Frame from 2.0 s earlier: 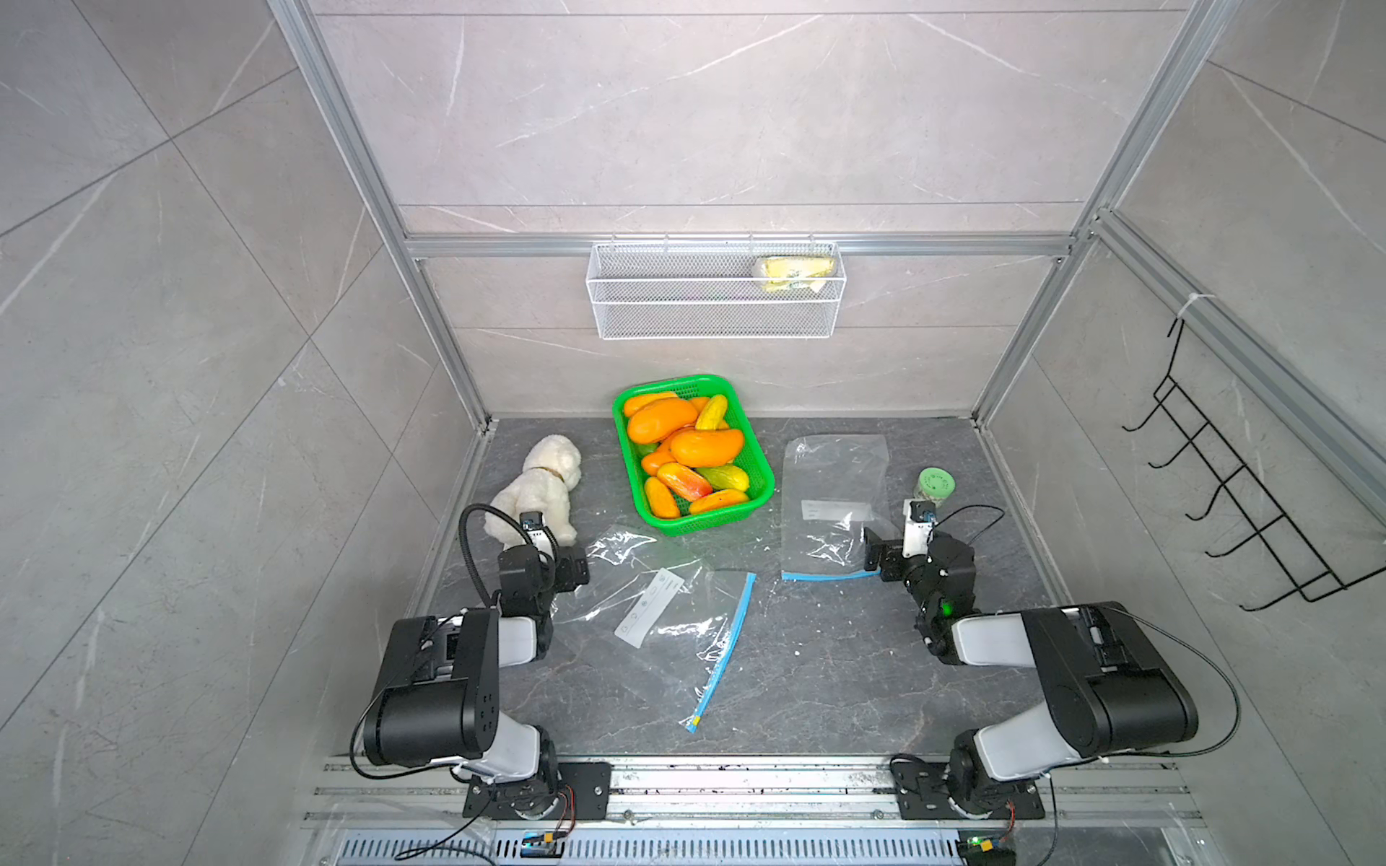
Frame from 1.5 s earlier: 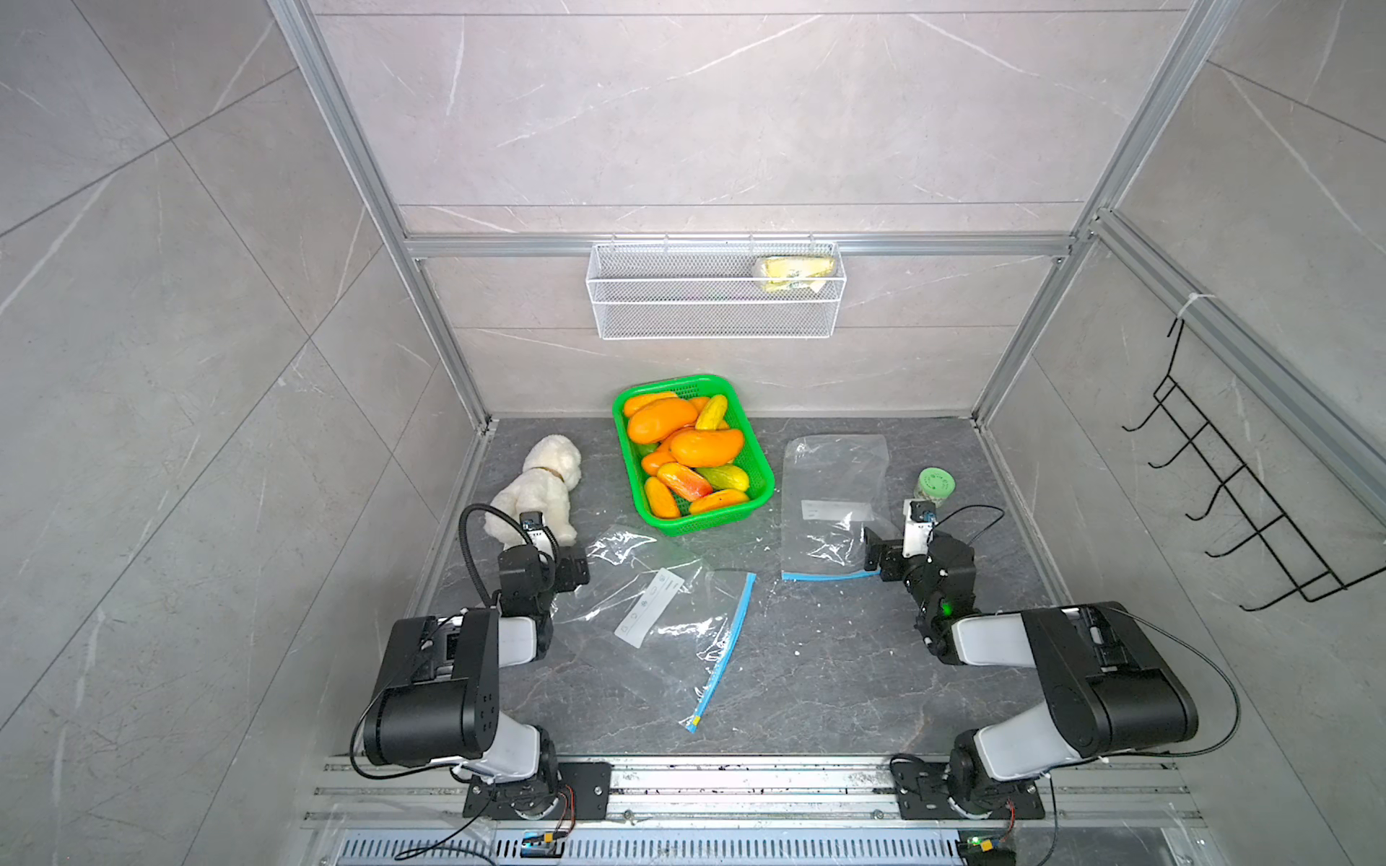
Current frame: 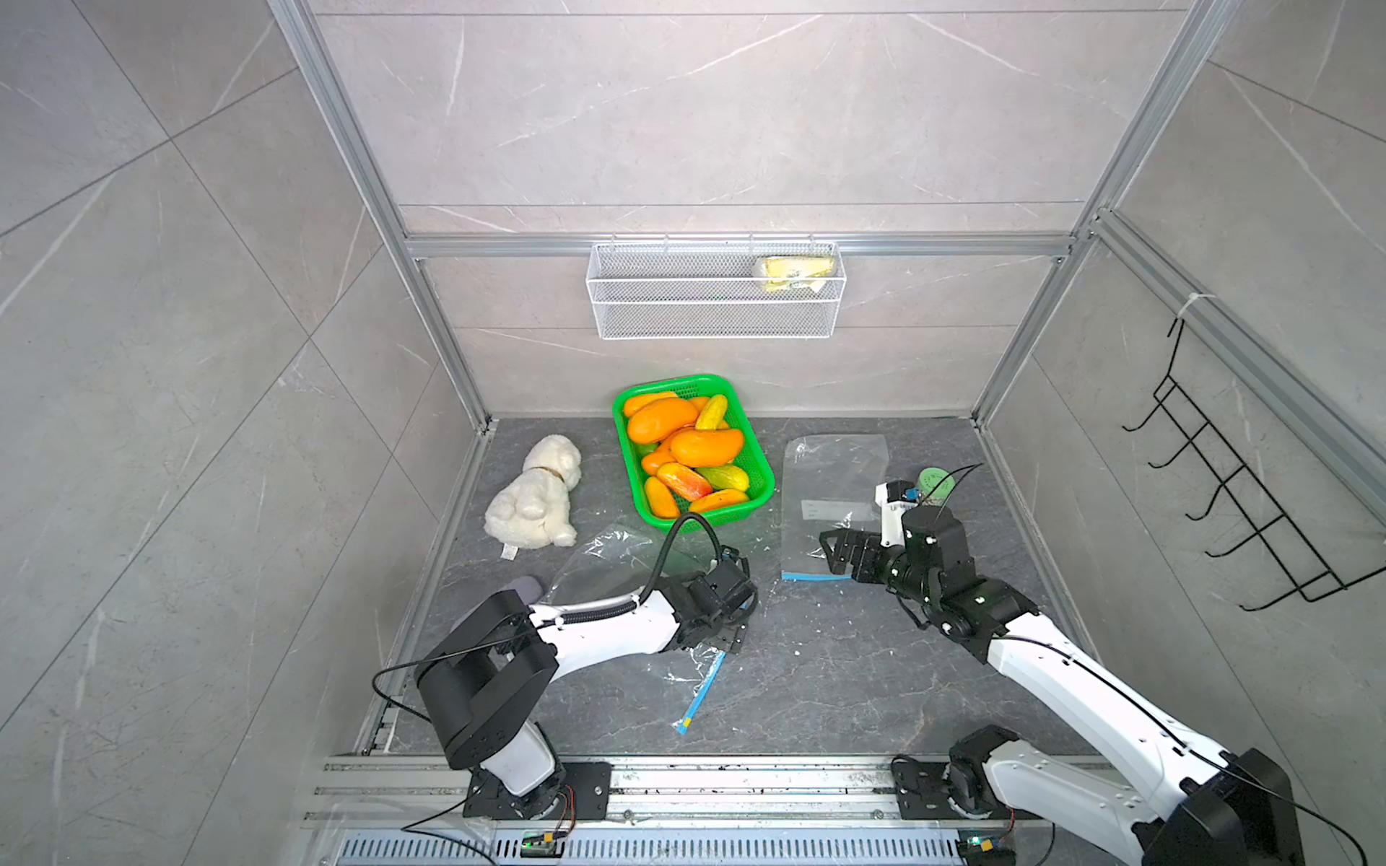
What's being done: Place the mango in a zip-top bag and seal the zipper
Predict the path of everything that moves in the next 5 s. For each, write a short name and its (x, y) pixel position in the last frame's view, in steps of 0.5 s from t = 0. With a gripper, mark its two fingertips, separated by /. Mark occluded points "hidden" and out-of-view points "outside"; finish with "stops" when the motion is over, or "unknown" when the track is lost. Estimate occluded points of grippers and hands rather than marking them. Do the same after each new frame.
clear zip-top bag with blue zipper: (645, 619) (645, 619) (645, 617) (609, 612) (592, 604) (587, 601) (587, 600) (589, 601) (586, 599) (586, 594) (594, 590)
green plastic basket: (691, 452) (691, 452) (691, 452) (691, 452) (691, 452) (691, 452) (691, 453) (693, 456) (702, 467) (715, 485) (733, 502)
large orange mango: (706, 446) (706, 446) (706, 446) (706, 446) (706, 446) (704, 446) (697, 446) (697, 451) (707, 469) (726, 499) (741, 515)
large orange mango: (661, 420) (661, 420) (661, 420) (661, 420) (661, 420) (660, 420) (658, 420) (661, 421) (673, 430) (692, 448) (712, 461)
red-yellow mango: (684, 481) (684, 481) (684, 481) (684, 481) (684, 481) (684, 481) (684, 481) (682, 484) (684, 493) (695, 513) (713, 530)
long yellow mango: (710, 416) (710, 416) (710, 416) (710, 416) (710, 416) (710, 416) hidden hidden (728, 427) (745, 448) (769, 465)
robot's left gripper: (693, 611)/(735, 627) (695, 611)/(738, 631) (700, 615)/(713, 621) (660, 576)/(660, 576) (645, 567)/(646, 567) (638, 567)/(638, 567) (639, 566)/(639, 566) (642, 569)/(642, 569) (638, 566)/(639, 566) (637, 560)/(638, 560) (649, 554)/(649, 554)
robot's right gripper: (821, 537)/(868, 542) (822, 549)/(869, 555) (821, 549)/(869, 554) (731, 528)/(774, 523) (661, 440)/(707, 446) (659, 461)/(701, 439) (680, 457)/(714, 426) (693, 470)/(720, 433) (718, 507)/(747, 472) (740, 542)/(774, 507) (748, 548)/(787, 517)

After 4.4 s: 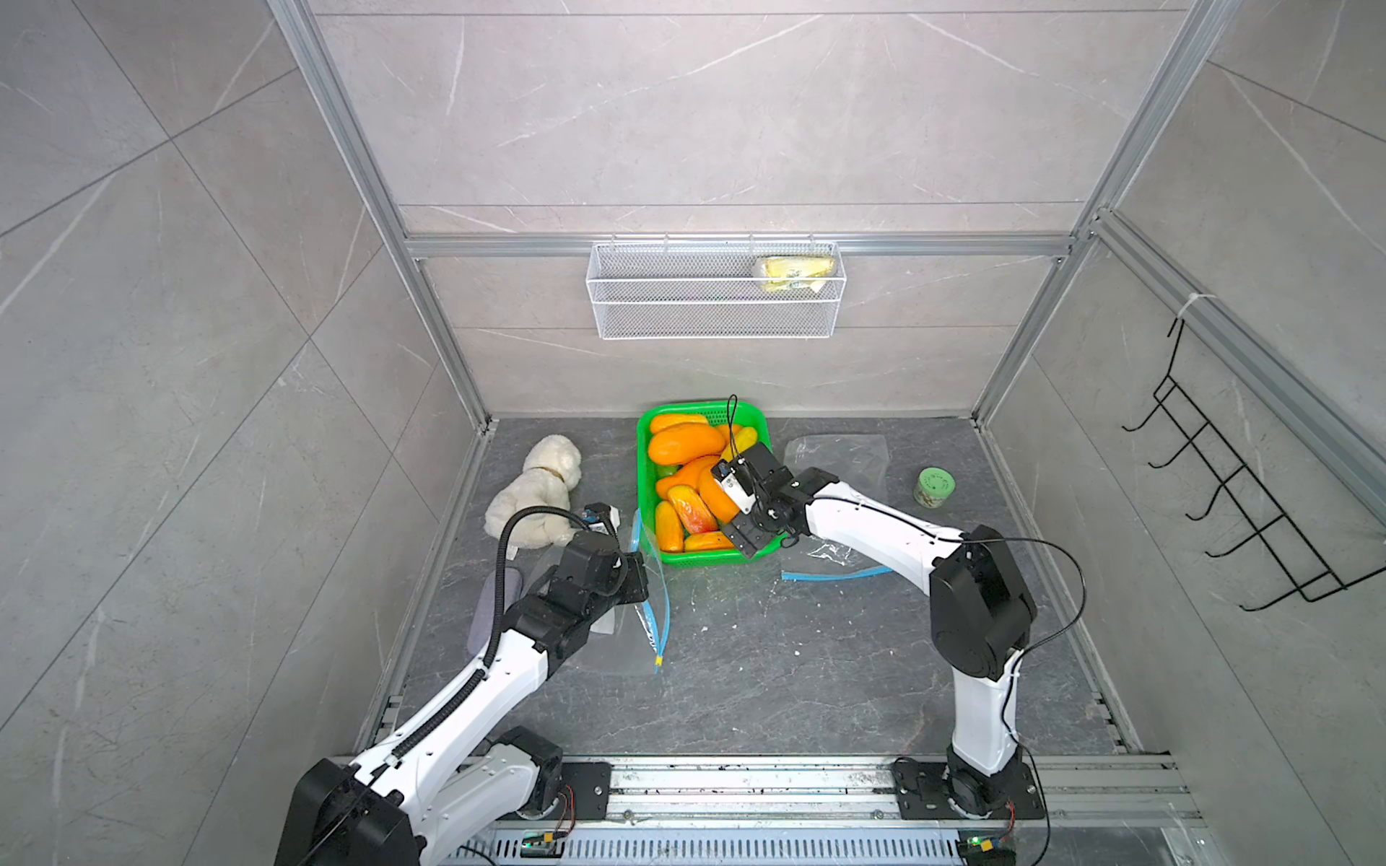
clear zip-top bag with blue zipper: (585, 595) (592, 591) (604, 587) (616, 580) (632, 567) (637, 550) (633, 539) (623, 535) (628, 528) stops
green plastic basket: (710, 481) (732, 502) stops
large orange mango: (721, 494) (742, 517) (736, 506) (743, 486) (707, 473) (687, 471) (688, 481) (685, 493) (678, 487) (679, 474) (679, 472)
large orange mango: (686, 444) (712, 461) stops
red-yellow mango: (691, 509) (713, 530) (713, 530) (715, 532) (717, 533) (717, 533) (717, 533) (717, 533) hidden hidden hidden
long yellow mango: (738, 444) (769, 465) stops
robot's left gripper: (637, 562)/(637, 562) (645, 556)/(645, 556) (659, 555)/(659, 555) (667, 551)/(668, 551) (674, 519)/(674, 519) (675, 502)/(675, 502) (668, 493)/(669, 493) (653, 494)/(653, 494) stops
robot's right gripper: (737, 537)/(771, 502) (754, 554)/(791, 521) (729, 545)/(765, 521) (734, 532)/(763, 518) (692, 505)/(712, 491) (668, 512)/(688, 495) (671, 513)/(693, 496) (659, 528)/(683, 505) (657, 525)/(679, 507) (659, 511)/(683, 494) (665, 515)/(688, 496)

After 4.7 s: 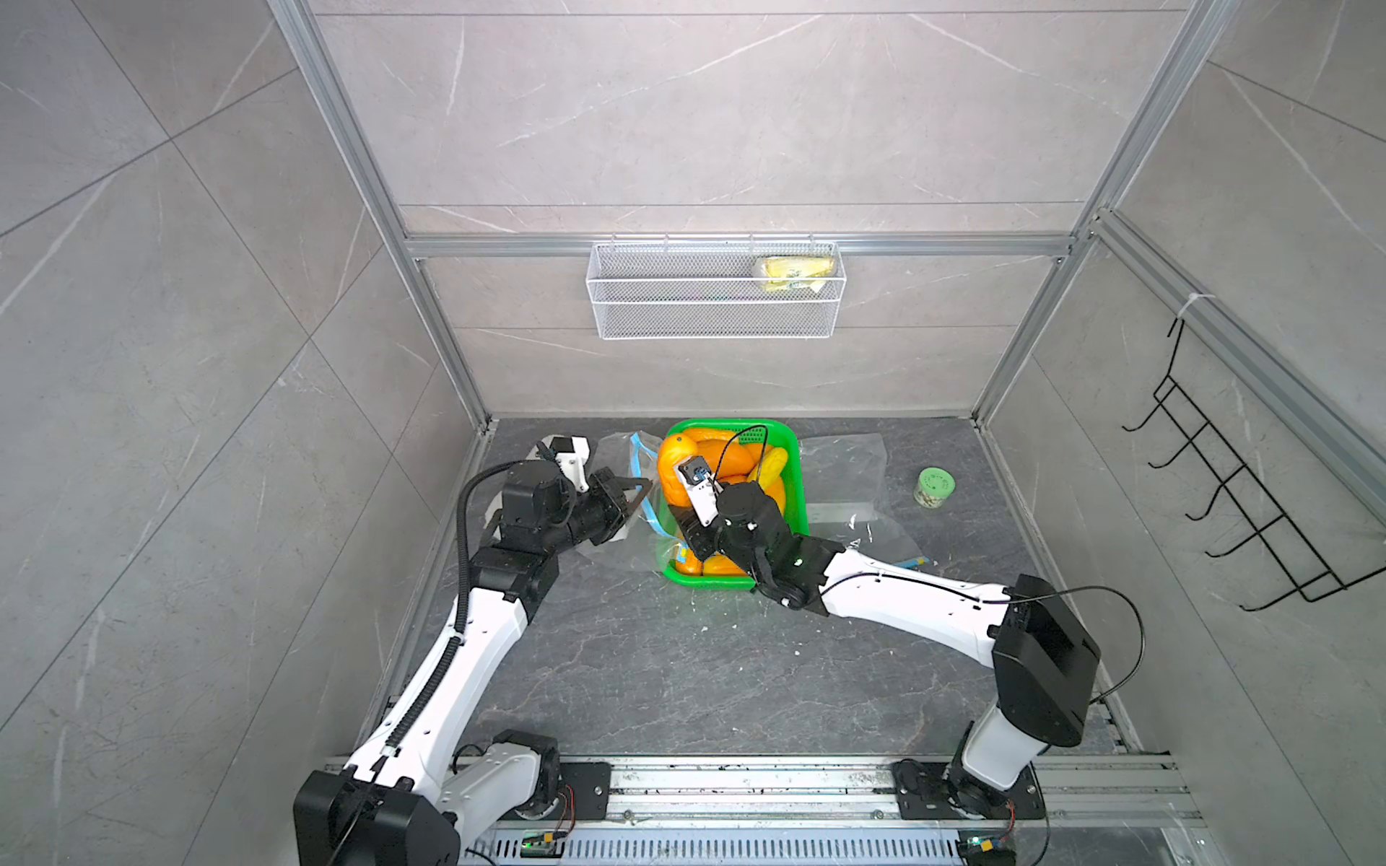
large orange mango: (680, 470) (679, 474) (678, 478) (679, 478) (711, 503) (748, 527) (760, 540) (761, 543) (754, 513) (722, 467) (686, 469)
robot's left gripper: (649, 485)/(649, 485) (650, 485)/(650, 485) (651, 479)/(651, 479) (650, 481)/(650, 481) (658, 497)/(658, 497) (663, 509)/(663, 509) (670, 495)/(670, 495) (679, 507)/(680, 507) (683, 495)/(683, 495) (683, 477)/(683, 477) (682, 467)/(682, 467)
robot's right gripper: (672, 506)/(697, 488) (656, 524)/(684, 499) (654, 532)/(682, 504) (655, 532)/(679, 508) (675, 524)/(705, 500) (701, 497)/(744, 486) (722, 511)/(763, 495) (735, 520)/(768, 507) (737, 493)/(770, 485) (714, 436)/(729, 423) (693, 454)/(709, 434)

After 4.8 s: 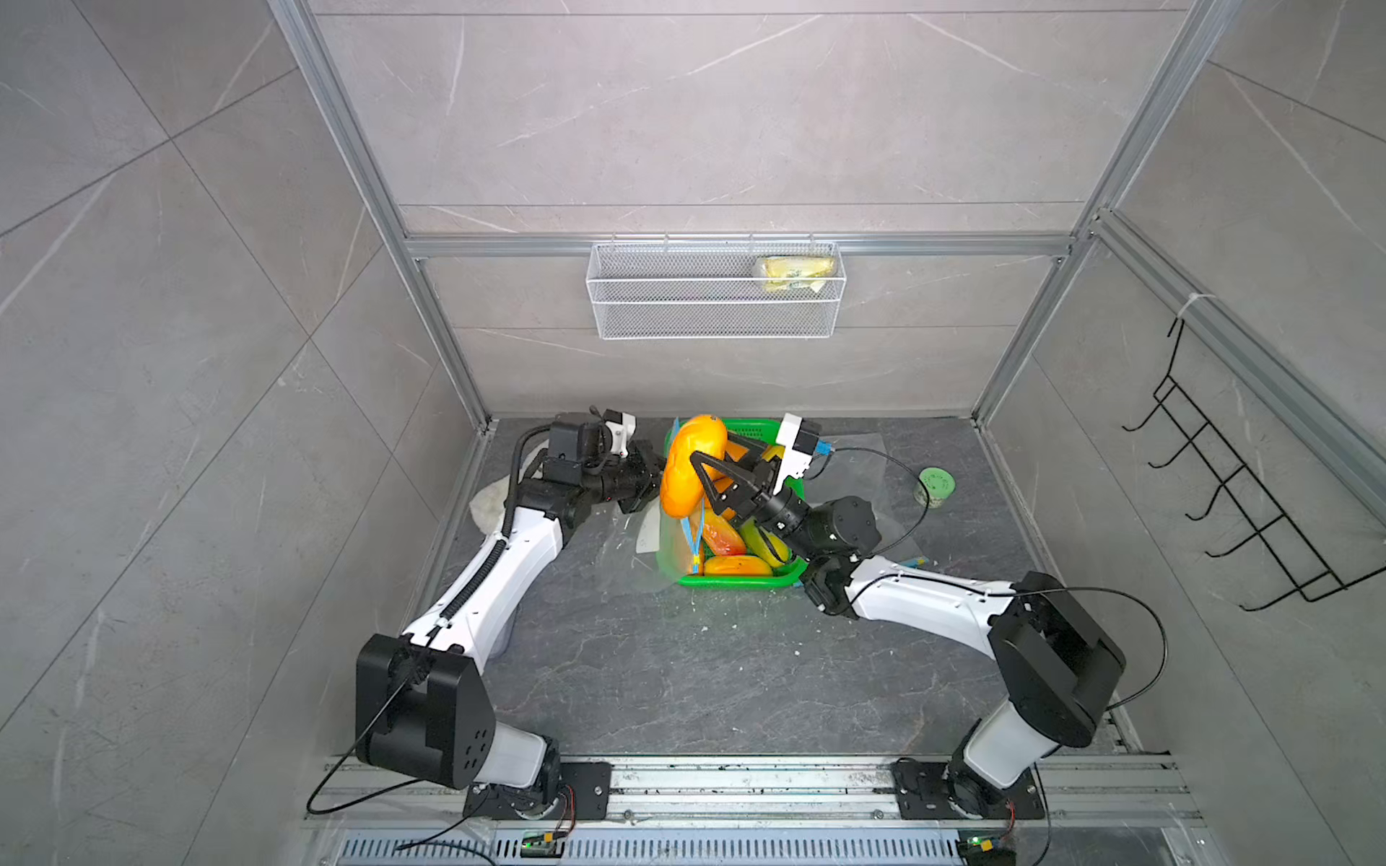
clear zip-top bag with blue zipper: (645, 526) (633, 521) (621, 515) (615, 512) (629, 517) (626, 515) (602, 530) (598, 535) (596, 536) (601, 533) (624, 517)
large orange mango: (691, 465) (679, 476) (668, 486) (659, 495) (656, 508) (632, 550) (602, 565) (593, 567) (592, 567) (591, 567) (620, 561)
robot's left gripper: (684, 470)/(684, 470) (672, 464)/(672, 464) (651, 451)/(651, 451) (643, 453)/(643, 453) (644, 457)/(644, 457) (644, 461)/(644, 461) (632, 488)/(632, 488) (634, 496)/(634, 496) (635, 498)/(635, 498) (636, 494)/(636, 494) (652, 469)/(652, 469)
robot's right gripper: (694, 453)/(708, 432) (694, 453)/(715, 434) (660, 468)/(682, 443) (643, 487)/(667, 463) (641, 476)/(674, 444) (671, 503)/(704, 477) (703, 479)/(751, 473) (700, 454)/(739, 477) (695, 438)/(723, 463) (708, 451)/(728, 463) (700, 430)/(717, 432)

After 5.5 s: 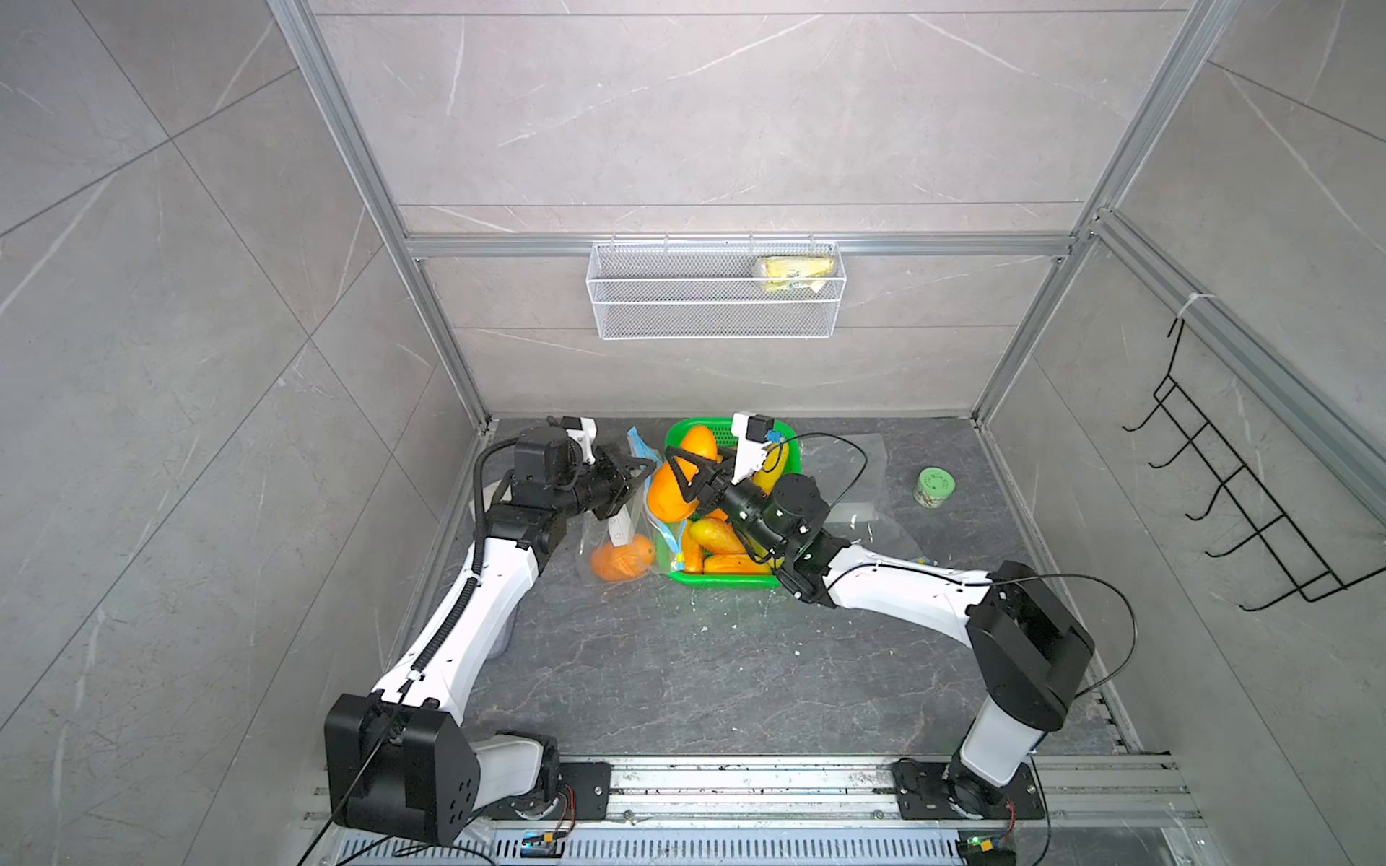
large orange mango: (624, 559) (626, 552) (621, 549) (613, 533) (616, 529) (623, 551) (601, 575) (598, 580) (632, 569) stops
large orange mango: (682, 474) (673, 478) (646, 524) (642, 516) (633, 508) (616, 511) (590, 520) (592, 524) (631, 515) stops
red-yellow mango: (719, 537) (719, 537) (719, 537) (719, 537) (719, 537) (719, 537) (719, 537) (719, 537) (721, 537) (723, 533) (719, 509)
robot's left gripper: (653, 466)/(654, 466) (655, 462)/(655, 461) (645, 459)/(645, 459) (638, 443)/(638, 443) (621, 442)/(621, 442) (595, 453)/(595, 453) (584, 459)/(584, 459) (606, 468)/(606, 468) (640, 454)/(640, 454) (632, 461)/(632, 460) (633, 448)/(633, 448)
robot's right gripper: (668, 449)/(686, 443) (655, 457)/(675, 450) (647, 467)/(685, 447) (657, 488)/(690, 471) (659, 476)/(661, 475) (647, 442)/(649, 441) (640, 472)/(667, 460) (694, 511)/(735, 485) (702, 552)/(740, 524) (698, 537)/(728, 515) (709, 523)/(726, 513)

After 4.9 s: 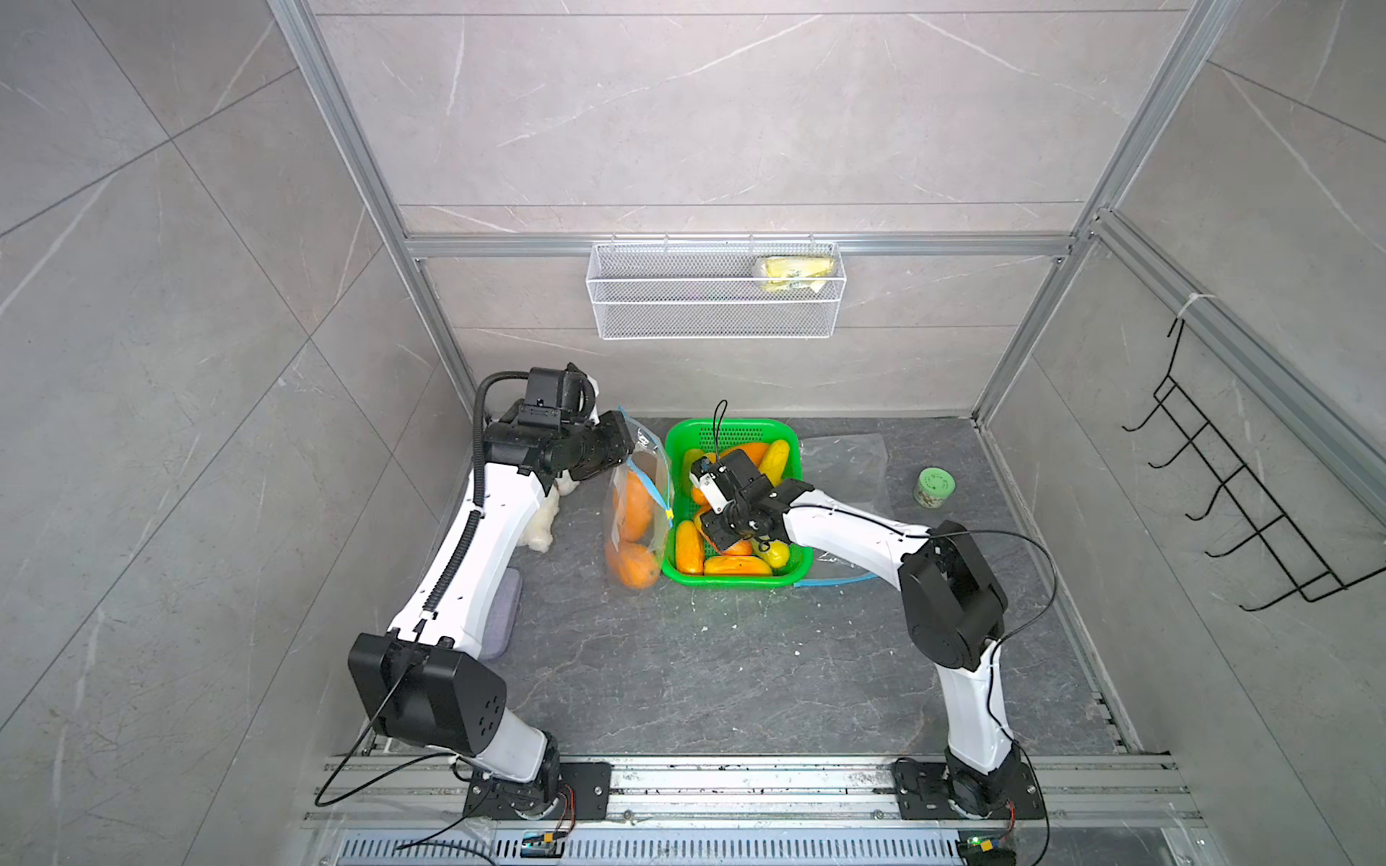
red-yellow mango: (723, 530) (708, 448) (656, 439) (660, 452) (645, 486) stops
long yellow mango: (771, 463) hidden hidden hidden hidden hidden (769, 470) (769, 478) (678, 439) (654, 452) (664, 454)
robot's right gripper: (705, 529)/(722, 518) (703, 440)/(721, 431) (654, 430)/(670, 421) (657, 441)/(675, 432) (675, 447)/(716, 431) (742, 463)/(784, 468) (746, 462)/(784, 470) (755, 475)/(771, 479) (660, 461)/(673, 451) (641, 473)/(654, 463) (658, 477)/(675, 466)

